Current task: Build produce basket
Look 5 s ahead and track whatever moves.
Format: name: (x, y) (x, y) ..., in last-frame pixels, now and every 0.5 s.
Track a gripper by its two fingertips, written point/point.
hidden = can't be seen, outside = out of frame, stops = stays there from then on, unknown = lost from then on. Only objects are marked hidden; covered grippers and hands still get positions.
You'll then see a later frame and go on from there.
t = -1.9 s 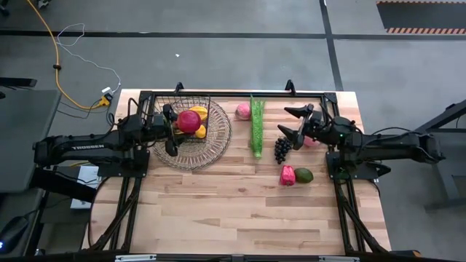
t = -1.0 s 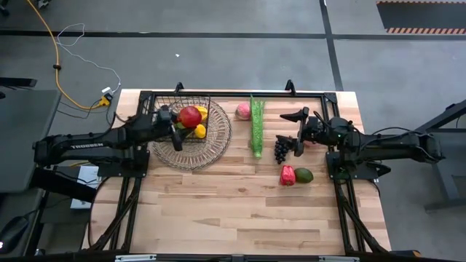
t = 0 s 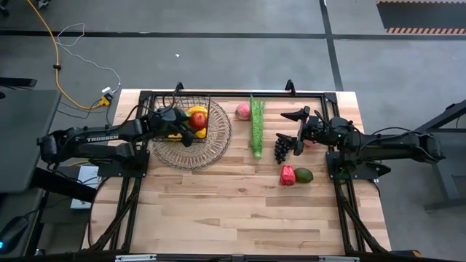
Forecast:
robot's right gripper: (276, 133)/(280, 114) (276, 133)/(280, 115) (276, 133)/(280, 115) (276, 133)/(280, 115) (277, 122)/(285, 111) (297, 128)/(314, 125) (304, 137)/(321, 132) (306, 136)/(324, 132) (306, 141)/(323, 135) (303, 140)/(319, 133) (302, 139)/(318, 134)

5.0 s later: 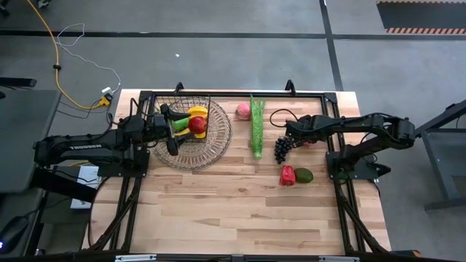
pink peach: (308, 138) hidden hidden (251, 126) (242, 135) (231, 142) (230, 145) (229, 147) (229, 147) (221, 144) (204, 138)
robot's left gripper: (191, 115)/(195, 132) (191, 116)/(195, 133) (193, 118)/(196, 135) (200, 119)/(203, 136) (219, 126)/(222, 144) (226, 134)/(228, 152) (226, 138)/(227, 155) (228, 140)/(228, 156) (227, 142)/(227, 154) (217, 139)/(218, 150) (200, 133)/(201, 145)
robot's right gripper: (302, 139)/(318, 134) (290, 123)/(304, 117) (253, 128)/(258, 115) (252, 134)/(255, 120) (242, 146)/(241, 132) (231, 152)/(230, 137) (231, 155)/(230, 140) (231, 155)/(229, 140) (231, 155)/(230, 140) (234, 149)/(232, 133) (241, 146)/(240, 131)

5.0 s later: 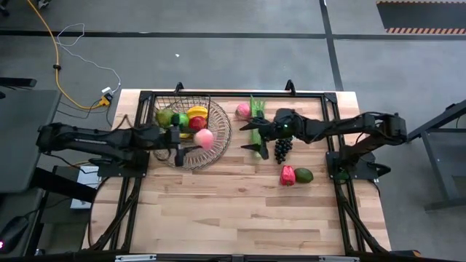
pink peach: (204, 138) (197, 127) (189, 116) (182, 106) (181, 107) stops
robot's left gripper: (200, 133)/(201, 145) (185, 122)/(188, 134) (177, 107)/(184, 115) (176, 104)/(185, 108) (178, 101)/(191, 109) (185, 102)/(195, 114) (188, 114)/(191, 132) stops
robot's right gripper: (241, 146)/(240, 131) (267, 127)/(270, 113) (267, 126)/(271, 111) (267, 126)/(271, 111) (267, 126)/(271, 112) (266, 128)/(270, 113) (266, 127)/(270, 113) (279, 115)/(292, 110) (309, 127)/(323, 123) (316, 129)/(330, 126) (316, 127)/(330, 124)

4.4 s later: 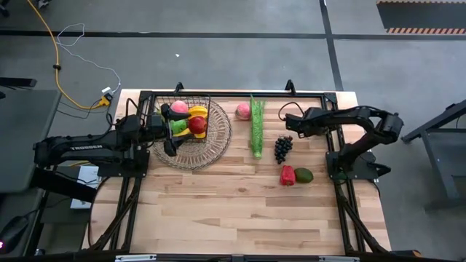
dark round plum: hidden hidden hidden hidden (264, 115) (261, 117) (251, 126) (238, 137) (233, 139) (232, 139) (230, 142)
robot's left gripper: (191, 116)/(194, 133) (191, 116)/(194, 133) (191, 116)/(194, 133) (191, 116)/(194, 133) (191, 116)/(194, 133) (191, 116)/(194, 133) (198, 116)/(202, 132) (216, 125)/(219, 142) (226, 133)/(226, 151) stops
robot's right gripper: (316, 129)/(330, 126) (316, 127)/(330, 124) (317, 128)/(328, 125) (302, 115)/(312, 112) (265, 115)/(272, 108) (259, 119)/(265, 111) (252, 132)/(254, 121) (234, 143)/(235, 131) (232, 148)/(232, 136) (232, 143)/(233, 132) (230, 148)/(230, 136)

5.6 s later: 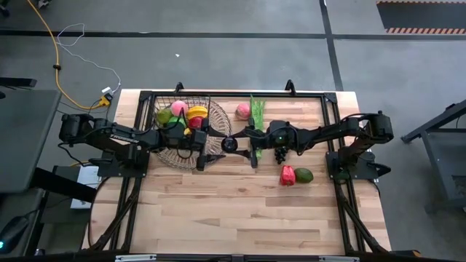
dark round plum: (229, 145) (228, 146) (228, 148) (229, 148) (229, 148) (229, 147) (228, 143) (212, 138) (191, 131) (178, 119) (178, 117)
robot's left gripper: (227, 139)/(225, 157) (228, 142)/(225, 161) (229, 140)/(226, 158) (229, 142)/(229, 154) (229, 142)/(229, 154) (229, 141)/(229, 153) (229, 138)/(229, 149) (213, 131)/(215, 143) (189, 125)/(192, 137) (175, 114)/(182, 121) (175, 116)/(183, 122)
robot's right gripper: (229, 150)/(229, 137) (229, 152)/(228, 139) (229, 153)/(228, 141) (229, 154)/(228, 142) (229, 154)/(228, 142) (229, 154)/(228, 141) (228, 153)/(229, 133) (234, 150)/(235, 129) (254, 132)/(259, 113) (259, 127)/(266, 109) (259, 127)/(266, 109)

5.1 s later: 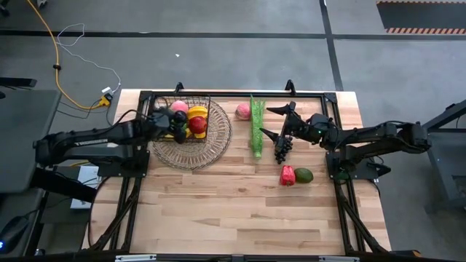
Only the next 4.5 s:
robot's left gripper: (176, 116)/(184, 122) (177, 117)/(188, 127) (191, 113)/(198, 127) (195, 117)/(199, 132) stops
robot's right gripper: (259, 127)/(266, 109) (259, 128)/(266, 109) (259, 130)/(264, 112) (260, 123)/(270, 110) (288, 138)/(303, 130) (289, 136)/(304, 131) (287, 138)/(296, 135) (290, 139)/(293, 138) (290, 135)/(290, 135) (286, 134)/(286, 134)

